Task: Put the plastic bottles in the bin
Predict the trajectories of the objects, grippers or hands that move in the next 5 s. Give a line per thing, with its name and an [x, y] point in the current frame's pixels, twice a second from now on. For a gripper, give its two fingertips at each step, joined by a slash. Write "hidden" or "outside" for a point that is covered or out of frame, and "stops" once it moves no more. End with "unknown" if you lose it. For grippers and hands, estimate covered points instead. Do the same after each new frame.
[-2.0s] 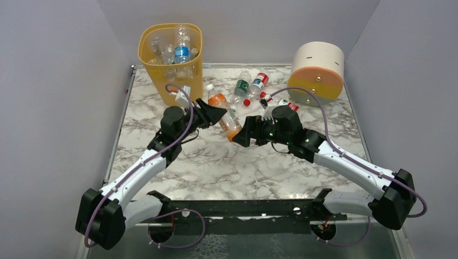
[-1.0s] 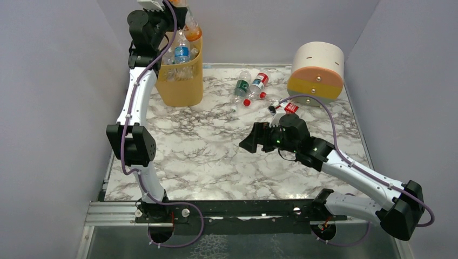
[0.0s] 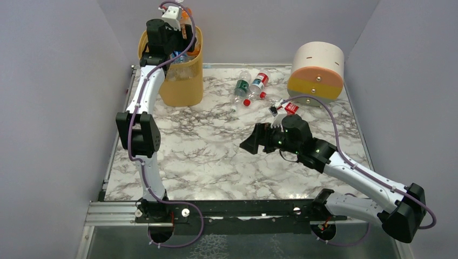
clear bottle with red label: [285, 105] [285, 105] [285, 105] [285, 105] [285, 105] [283, 107] [282, 109] hidden [278, 117] [273, 119] [270, 119]
left gripper: [194, 30]/[180, 29] [195, 40]/[183, 28] [195, 47]/[184, 31] [201, 62]/[187, 46] [207, 77]/[190, 60] [213, 82]/[196, 65] [218, 87]/[202, 69] [217, 90]/[200, 72] [217, 93]/[201, 76] [213, 102]/[198, 84] [214, 104]/[198, 86]
right gripper: [240, 146]/[256, 124] [240, 147]/[256, 125] [243, 142]/[259, 122] [254, 126]/[267, 116] [264, 111]/[276, 110] [264, 119]/[276, 118] [263, 128]/[276, 127] [260, 117]/[272, 116] [268, 126]/[280, 126] [264, 127]/[276, 128] [262, 131]/[274, 131]

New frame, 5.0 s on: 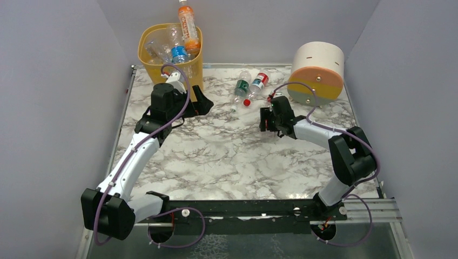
clear bottle with red label: [270, 119] [266, 116] [264, 107] [262, 105] [260, 107] [257, 109] [253, 114] [244, 116] [233, 114] [230, 101] [221, 76]
left gripper: [214, 104]/[198, 86] [224, 115]/[209, 94] [235, 121]/[221, 99] [252, 119]/[238, 96] [246, 107]/[228, 86] [251, 109]/[230, 87] [253, 110]/[230, 87] [245, 110]/[220, 90] [243, 108]/[217, 89] [242, 99]/[216, 80] [233, 74]/[206, 56]
right gripper: [262, 131]/[273, 131] [258, 127]/[269, 126] [258, 120]/[269, 114] [258, 120]/[270, 111] [257, 122]/[270, 112] [255, 125]/[270, 113] [253, 128]/[269, 116] [244, 128]/[262, 114] [235, 126]/[251, 112] [231, 115]/[247, 102] [236, 109]/[256, 92]

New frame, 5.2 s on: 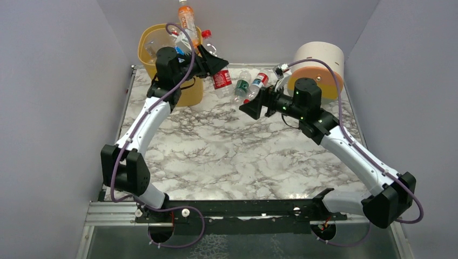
clear bottle with red label: [218, 66] [187, 31] [170, 30] [166, 32] [164, 35] [162, 30] [159, 24] [157, 25] [155, 25] [155, 28] [156, 32]
left gripper: [228, 63]/[202, 46] [193, 21]/[168, 10] [178, 21]/[158, 14] [175, 24]/[158, 16] [174, 25]/[159, 16] [170, 20]/[156, 11] [166, 12]/[152, 6] [163, 11]/[149, 10] [160, 10]/[146, 14] [161, 10]/[145, 15] [164, 9]/[146, 10]
right gripper: [239, 108]/[260, 89] [240, 114]/[259, 94] [239, 119]/[256, 98] [237, 121]/[255, 100] [236, 123]/[254, 101] [235, 125]/[252, 103] [233, 127]/[249, 104] [231, 128]/[247, 105] [230, 130]/[245, 107] stops

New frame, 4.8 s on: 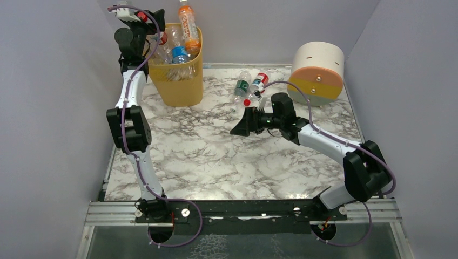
clear bottle with red label: [156, 31] [155, 33] [152, 37] stops
left gripper: [163, 10]/[147, 13] [165, 7]/[145, 6] [151, 3]/[132, 1] [160, 20]/[139, 15] [185, 55]/[159, 44] [210, 89]/[179, 74] [210, 99]/[184, 82] [211, 100]/[185, 83] [213, 101]/[189, 83] [215, 102]/[192, 84] [216, 102]/[193, 84]
right gripper: [230, 133]/[245, 108] [230, 133]/[246, 108] [232, 131]/[249, 106] [234, 126]/[250, 107] [238, 117]/[252, 108] [242, 108]/[253, 109] [235, 109]/[248, 110] [240, 106]/[250, 109] [244, 98]/[255, 103] [245, 100]/[254, 105] [246, 102]/[253, 106]

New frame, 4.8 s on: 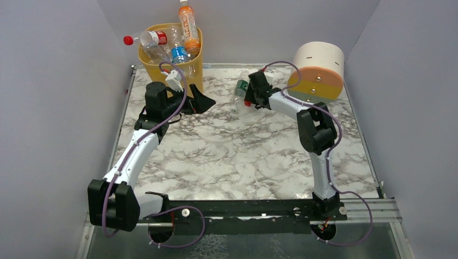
clear bottle with red and blue label: [257, 87] [256, 84] [260, 84] [254, 79] [237, 83] [217, 90] [213, 92] [210, 99] [211, 87] [196, 64] [170, 37]
left gripper: [216, 102]/[192, 84] [217, 102]/[194, 84] [218, 103]/[195, 84] [219, 104]/[194, 85] [220, 102]/[192, 85] [220, 100]/[190, 84] [218, 99]/[188, 84] [216, 97]/[186, 84] [215, 84]/[187, 69] [201, 62]/[176, 49] [177, 36]/[157, 27]
right gripper: [245, 101]/[253, 105] [246, 103]/[253, 107] [252, 111]/[258, 112] [252, 108]/[259, 111] [243, 113]/[250, 113] [230, 121]/[238, 118] [227, 126]/[236, 121] [224, 132]/[233, 122] [220, 131]/[233, 114] [222, 129]/[236, 109] [227, 127]/[243, 108]

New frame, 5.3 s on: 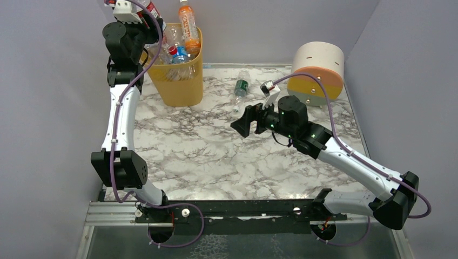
clear bottle with red label: [150, 39] hidden hidden hidden hidden hidden hidden [149, 51] stops
clear bottle with red and blue label: [155, 20] [158, 26] [161, 32] [161, 34] [160, 35] [159, 36] stops
left gripper: [162, 21]/[146, 14] [166, 26]/[150, 20] [169, 32]/[154, 25] [170, 33]/[156, 25] [170, 32]/[158, 20] [170, 30]/[159, 16] [173, 40]/[154, 25] [190, 73]/[166, 56] [209, 113]/[185, 94] [217, 137]/[194, 117] [218, 139]/[195, 119]
right gripper: [230, 125]/[247, 107] [231, 127]/[247, 108] [231, 129]/[246, 110] [231, 131]/[246, 111] [231, 132]/[245, 112] [230, 133]/[245, 113] [229, 129]/[241, 108] [228, 123]/[236, 102] [229, 114]/[237, 102] [233, 107]/[244, 107] [235, 107]/[241, 108]

